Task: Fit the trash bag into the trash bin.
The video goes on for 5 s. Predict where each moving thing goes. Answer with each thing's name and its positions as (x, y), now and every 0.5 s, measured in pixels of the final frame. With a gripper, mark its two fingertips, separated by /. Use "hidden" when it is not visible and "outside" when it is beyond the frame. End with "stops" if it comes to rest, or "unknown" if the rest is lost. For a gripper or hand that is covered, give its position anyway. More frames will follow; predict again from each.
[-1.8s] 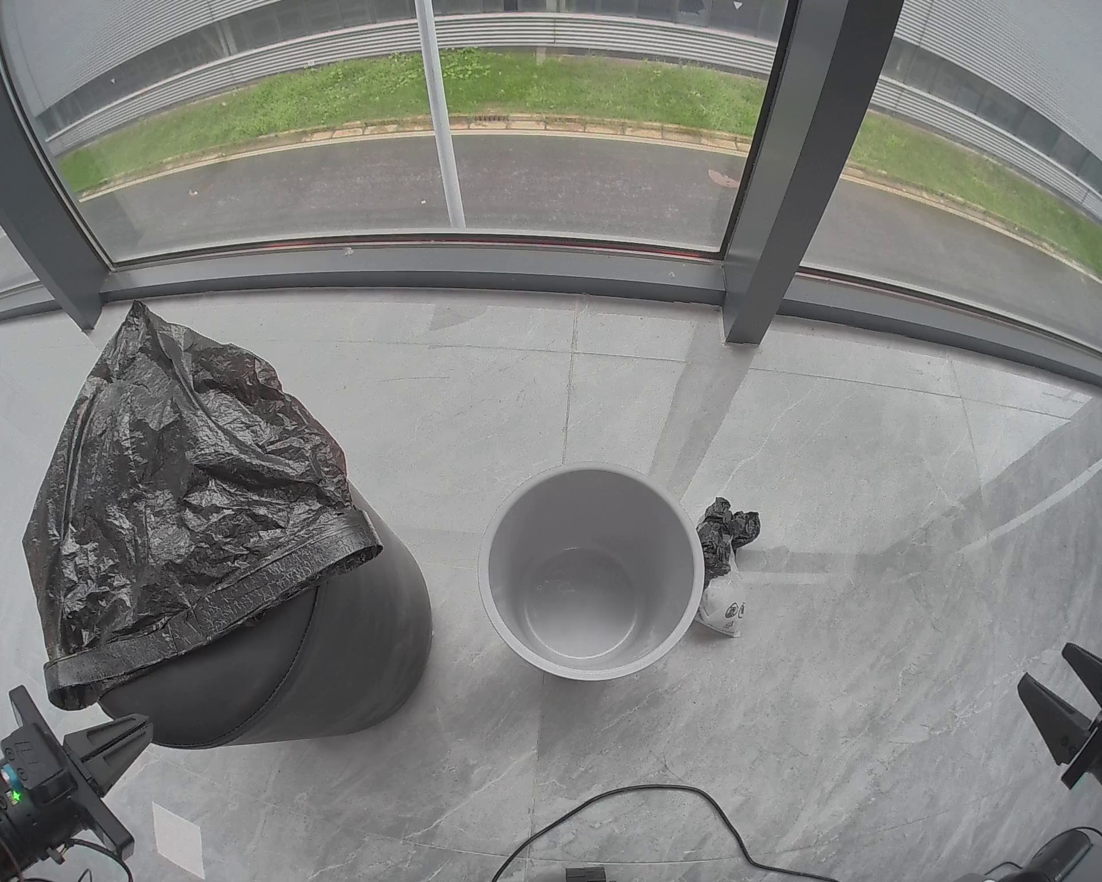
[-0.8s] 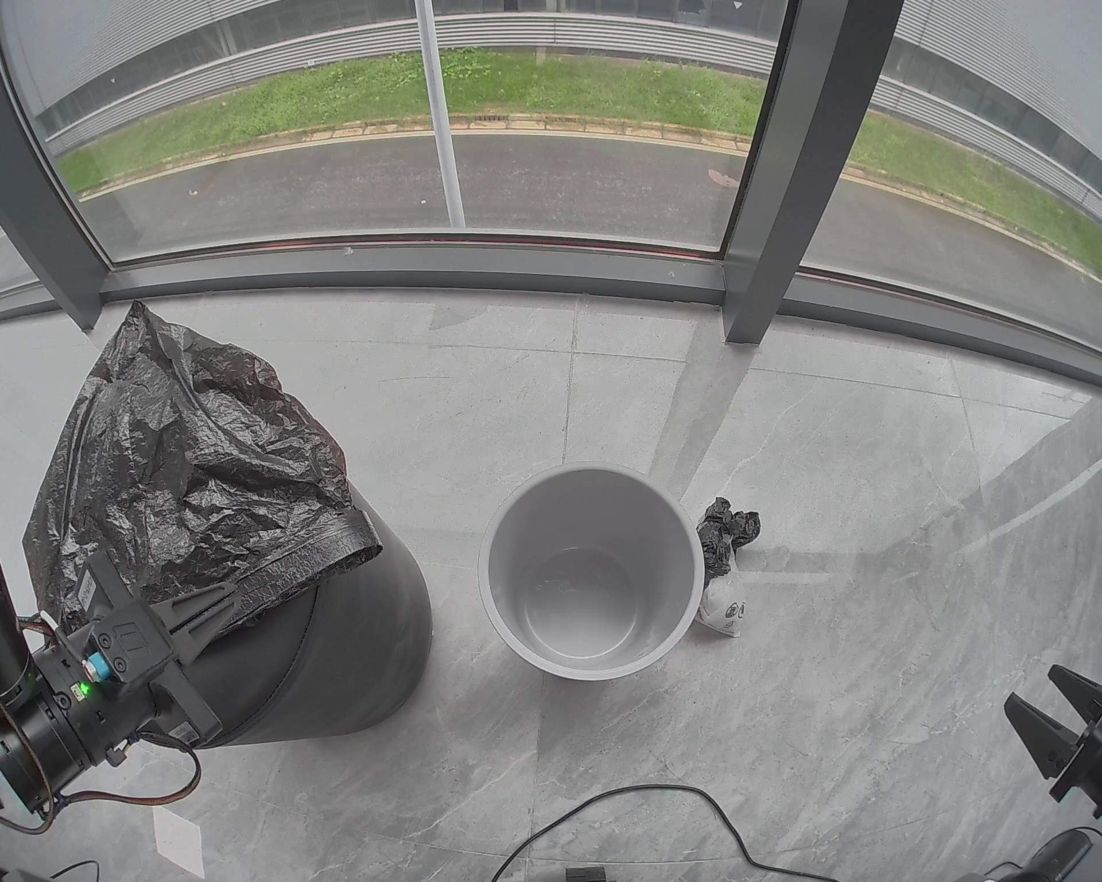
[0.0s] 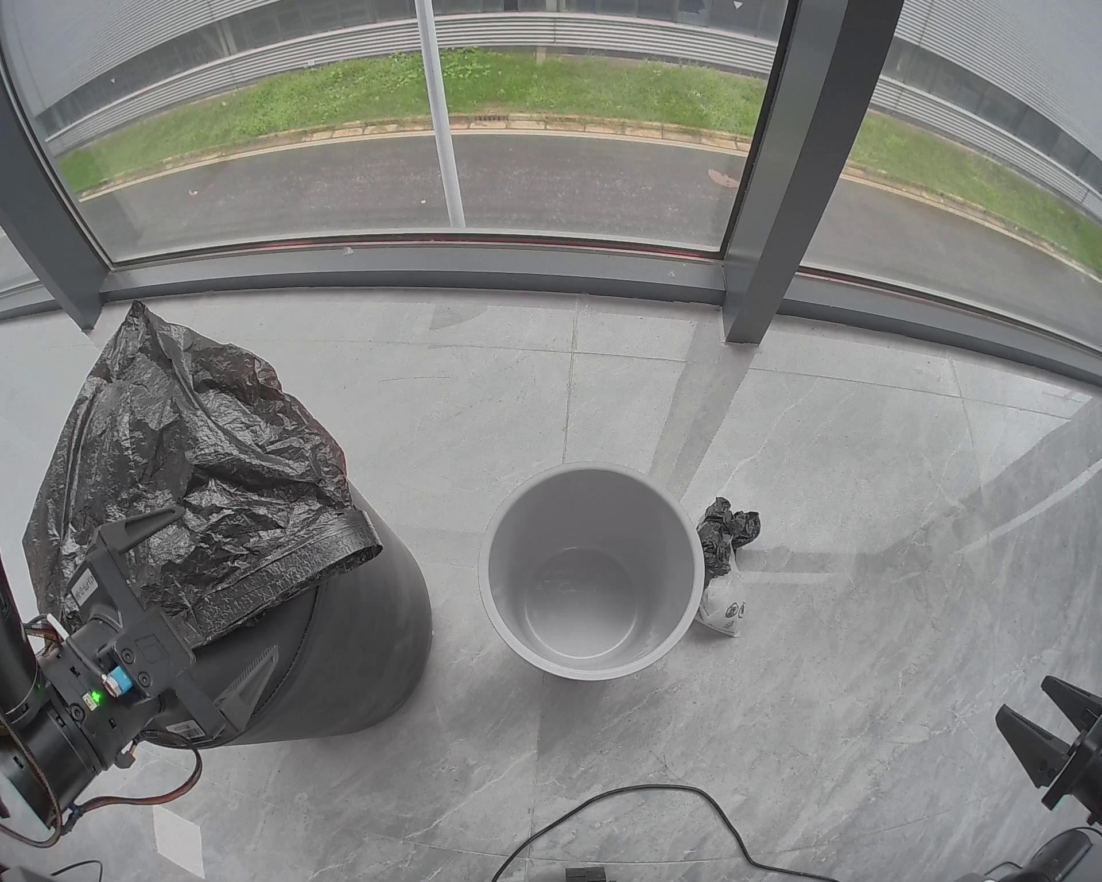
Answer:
black trash bag: (186, 505) (186, 505) (186, 505) (186, 504) (184, 502) (181, 499) (176, 496) (170, 487) (184, 434) (213, 407) (214, 422)
robot's left gripper: (196, 526)/(280, 657) (228, 466)/(323, 585) (270, 486)/(358, 603) (259, 469)/(352, 576) (246, 437)/(347, 533) (261, 453)/(355, 542) (251, 441)/(349, 524) (289, 473)/(294, 476) (261, 315)/(267, 316) (247, 203)/(253, 200) (286, 235)/(292, 232)
robot's right gripper: (1007, 710)/(1049, 682) (1004, 714)/(1046, 686) (1000, 721)/(1043, 692) (995, 728)/(1039, 697) (998, 728)/(1040, 697) (998, 731)/(1041, 699) (1000, 734)/(1041, 700) (1000, 736)/(1042, 701) (1023, 705)/(1058, 669) (1022, 546)/(1027, 540) (882, 495)/(913, 489)

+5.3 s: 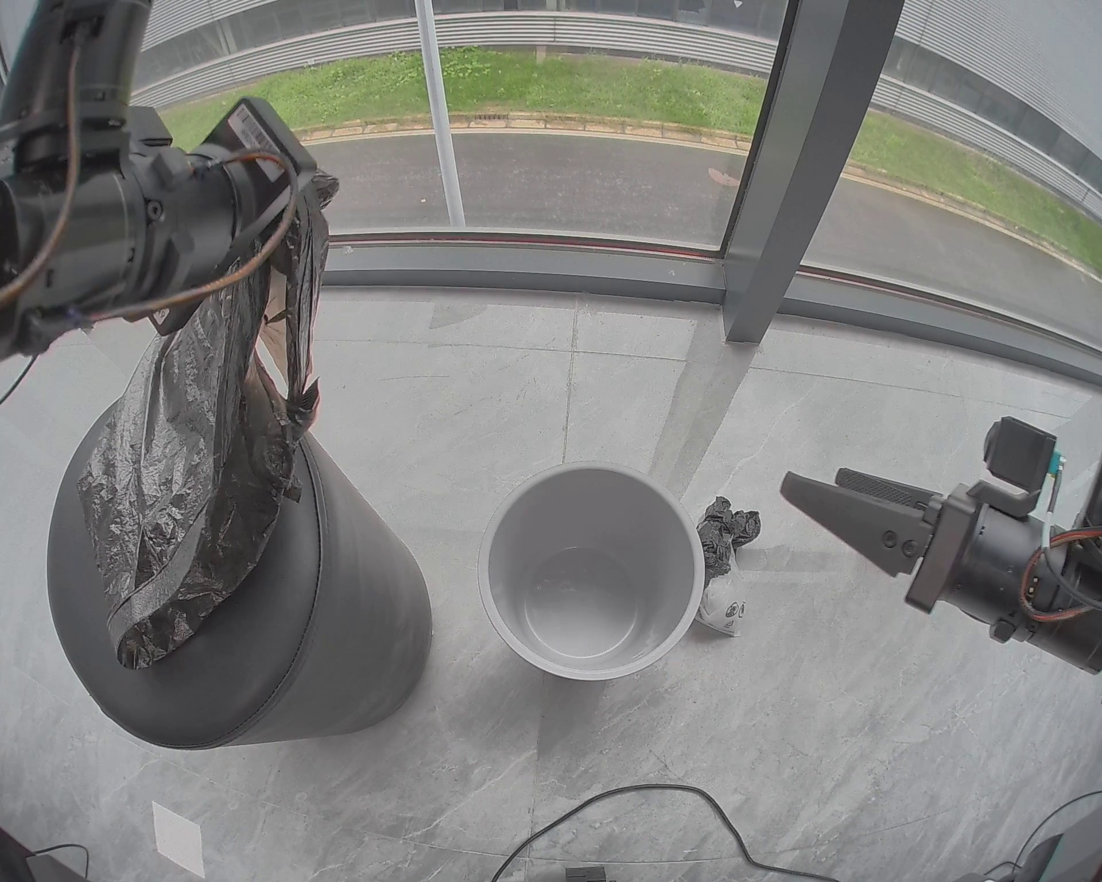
black trash bag: (203, 434) (358, 314) (444, 307) (533, 388) (558, 345) (531, 361) (536, 359) (532, 334) (532, 338) (535, 351) (554, 415)
robot's left gripper: (311, 225)/(316, 219) (494, 140)/(500, 130) (573, 162)/(579, 148) (609, 253)/(617, 245) (608, 209)/(616, 203) (585, 206)/(592, 199) (611, 219)/(619, 212) (611, 209)/(619, 202) (613, 216)/(621, 209) (608, 226)/(616, 219) (581, 327)/(588, 322)
robot's right gripper: (794, 484)/(843, 477) (718, 516)/(784, 503) (606, 595)/(692, 557) (506, 659)/(612, 604) (461, 741)/(574, 670) (486, 672)/(604, 629) (497, 586)/(611, 567) (483, 555)/(595, 542) (472, 519)/(583, 504) (534, 529)/(539, 528) (604, 604)/(609, 602)

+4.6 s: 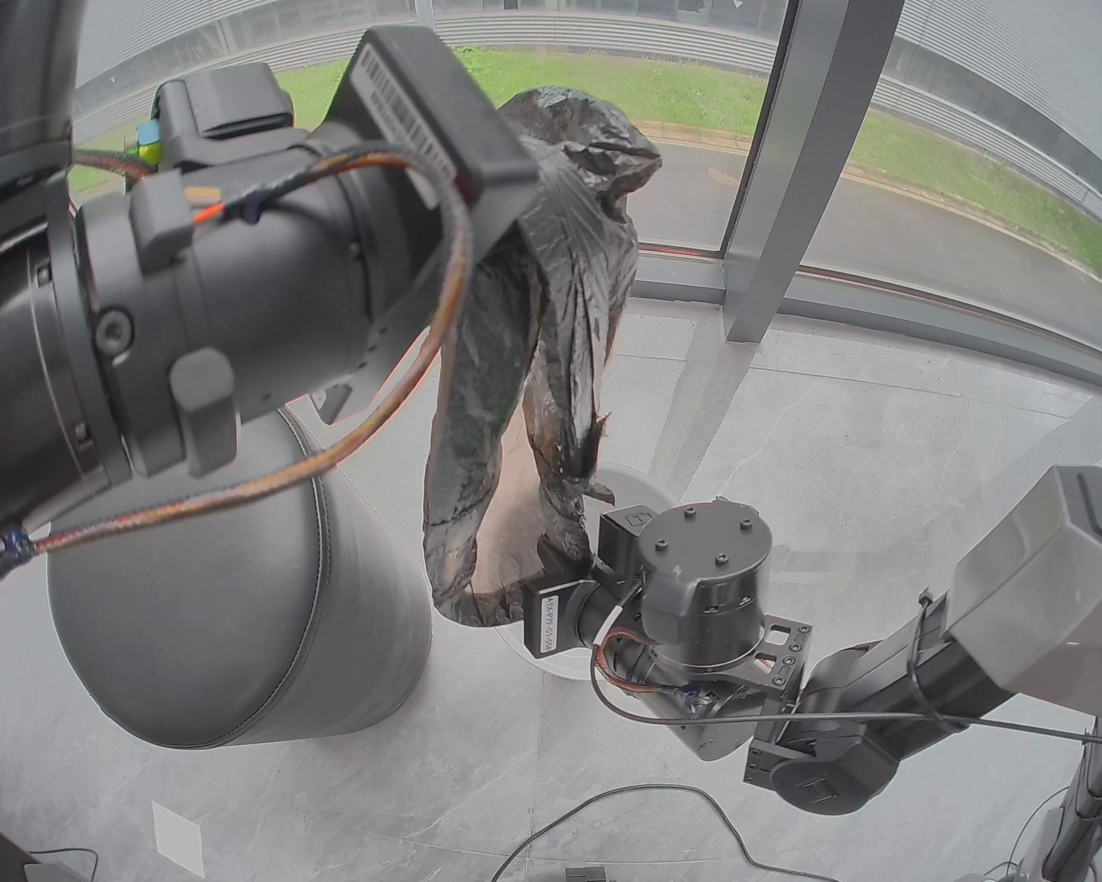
black trash bag: (535, 353) (558, 430) (581, 507) (589, 569) (586, 622) (586, 638) (578, 620) (574, 602) (577, 590) (576, 591) (576, 600)
robot's left gripper: (604, 246)/(612, 239) (574, 340)/(580, 335) (551, 421)/(556, 416) (545, 517)/(549, 513) (553, 567)/(557, 563) (566, 588)/(570, 584) (537, 569)/(540, 565) (538, 536)/(541, 532) (541, 514)/(544, 510) (530, 519)/(533, 516) (521, 563)/(524, 560)
robot's right gripper: (544, 542)/(549, 541) (619, 611)/(623, 609) (672, 528)/(677, 527) (661, 583)/(665, 583) (650, 632)/(654, 631) (643, 640)/(647, 639) (636, 600)/(640, 601) (629, 580)/(632, 581) (632, 543)/(635, 543) (634, 565)/(637, 565) (660, 591)/(663, 591)

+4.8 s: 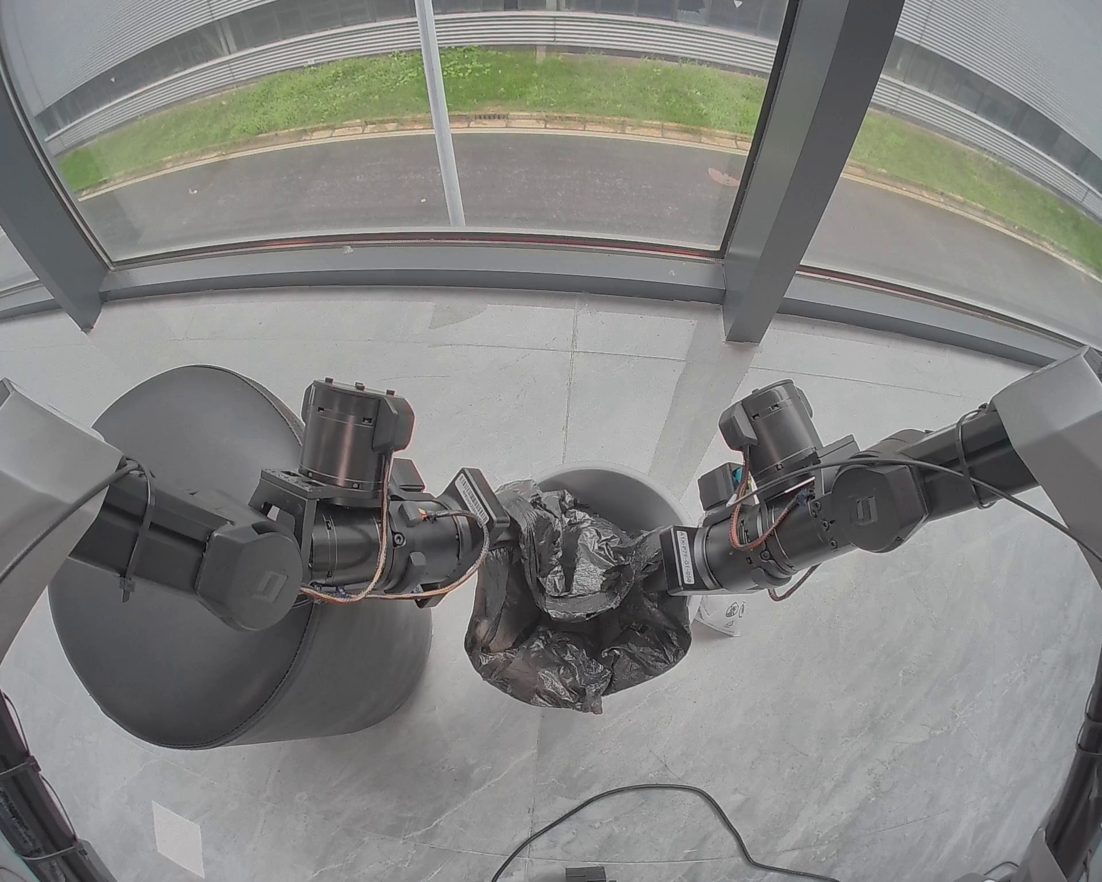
black trash bag: (573, 601) (581, 599) (588, 596) (594, 589) (591, 584) stops
dark cylindrical stool: (234, 565) (234, 562) (234, 560) (231, 555) (224, 551) stops
robot's left gripper: (524, 552)/(527, 549) (523, 574)/(526, 571) (513, 576)/(516, 574) (496, 555)/(499, 553) (487, 552)/(489, 549) (474, 552)/(477, 549) (479, 544)/(481, 541) (483, 536)/(485, 534) stops
robot's right gripper: (648, 585)/(651, 586) (673, 606)/(676, 606) (690, 594)/(693, 594) (696, 574)/(700, 574) (693, 562)/(697, 562) (693, 560)/(696, 560) (697, 555)/(700, 555) (702, 548)/(705, 548) (704, 545)/(709, 545) (673, 530)/(745, 537) (650, 510)/(726, 516)

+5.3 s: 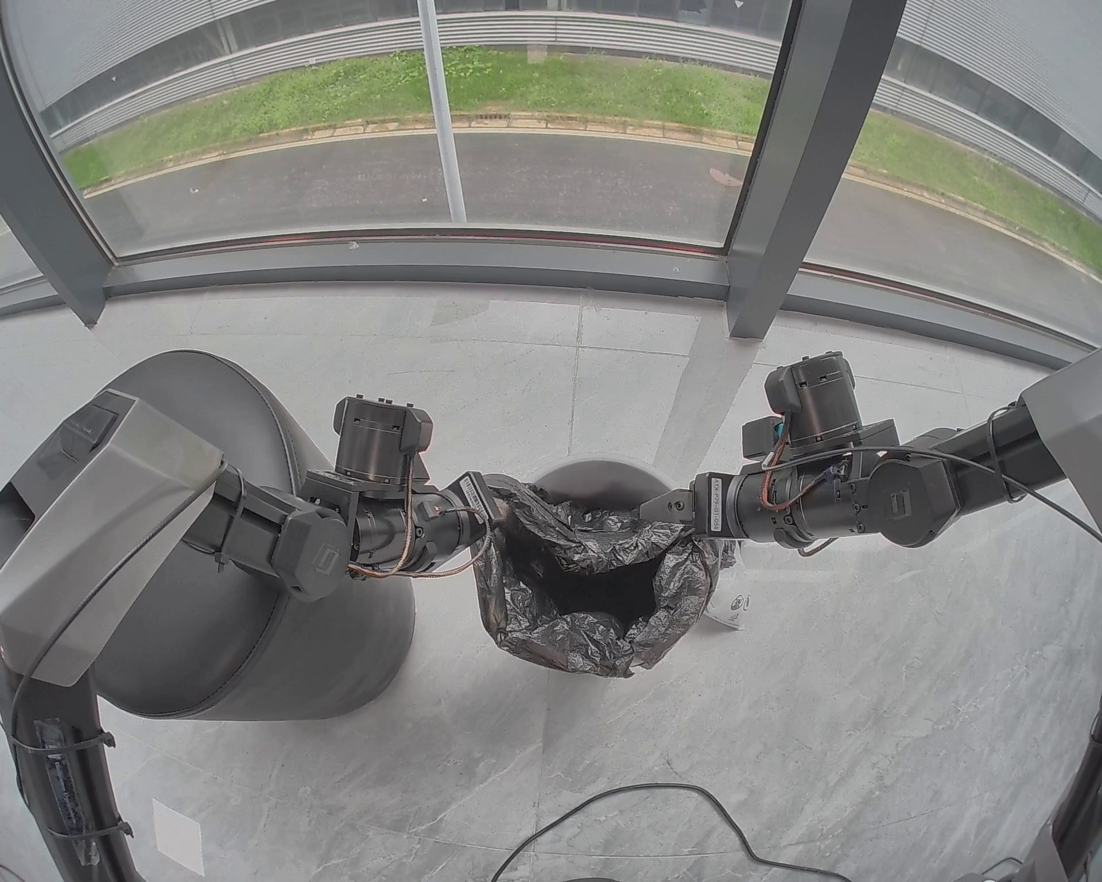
black trash bag: (596, 577) (577, 589) (575, 602) (576, 617) (576, 626) (575, 626) (574, 627) (575, 619) (577, 608) stops
dark cylindrical stool: (224, 543) (205, 553) (201, 569) (201, 587) (201, 598) stops
robot's right gripper: (649, 512)/(725, 518) (649, 514)/(726, 519) (650, 520)/(726, 525) (616, 531)/(695, 531) (551, 570)/(629, 548) (542, 602)/(617, 578) (573, 597)/(579, 595) (584, 565)/(587, 564) (620, 529)/(623, 527) (639, 490)/(642, 489) (637, 494)/(640, 492)

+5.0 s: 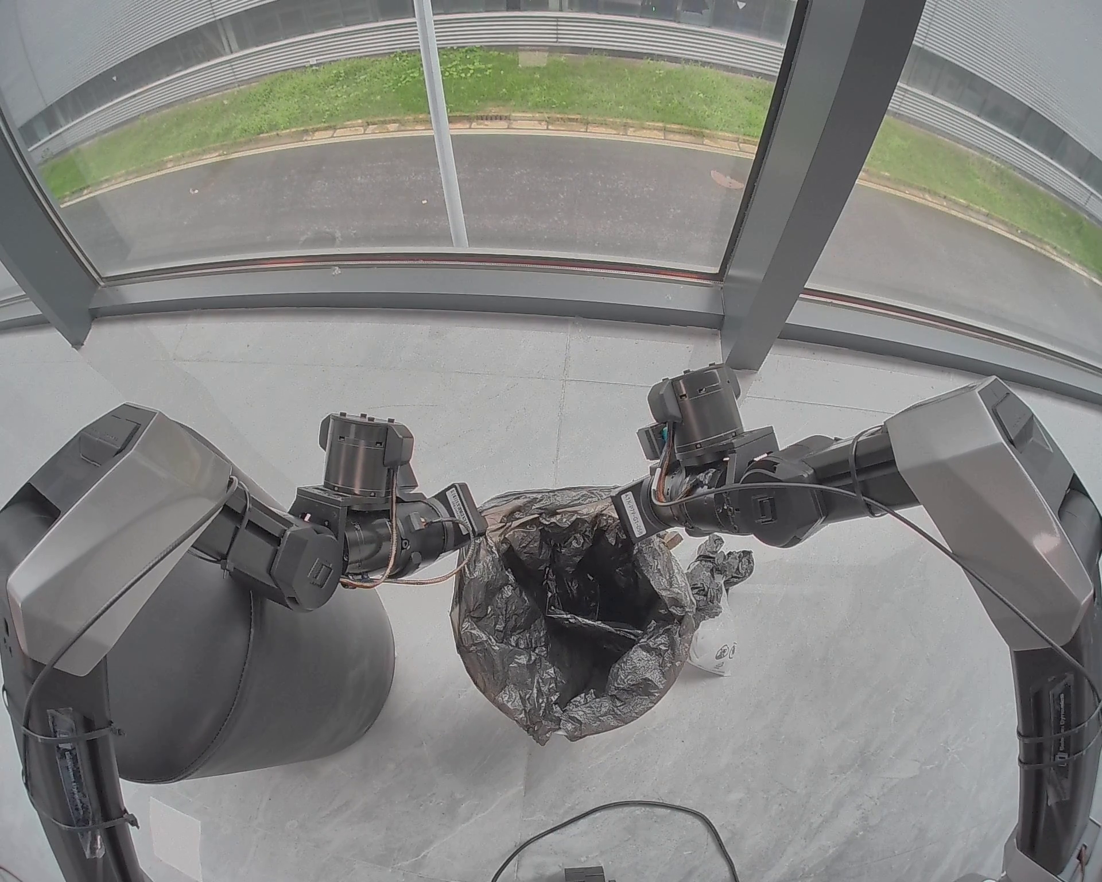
robot's left gripper: (475, 538)/(478, 536) (467, 555)/(470, 553) (437, 563)/(505, 533) (397, 563)/(472, 533) (398, 578)/(473, 557) (383, 588)/(456, 574) (377, 573)/(449, 551) (364, 563)/(445, 535) (350, 577)/(437, 552) stops
robot's right gripper: (637, 494)/(640, 492) (625, 495)/(645, 487) (595, 494)/(674, 467) (600, 475)/(684, 453) (616, 482)/(700, 462) (623, 485)/(706, 465) (623, 486)/(705, 467) (634, 529)/(720, 524) (734, 537)/(806, 543) (698, 542)/(764, 546) (679, 556)/(743, 559)

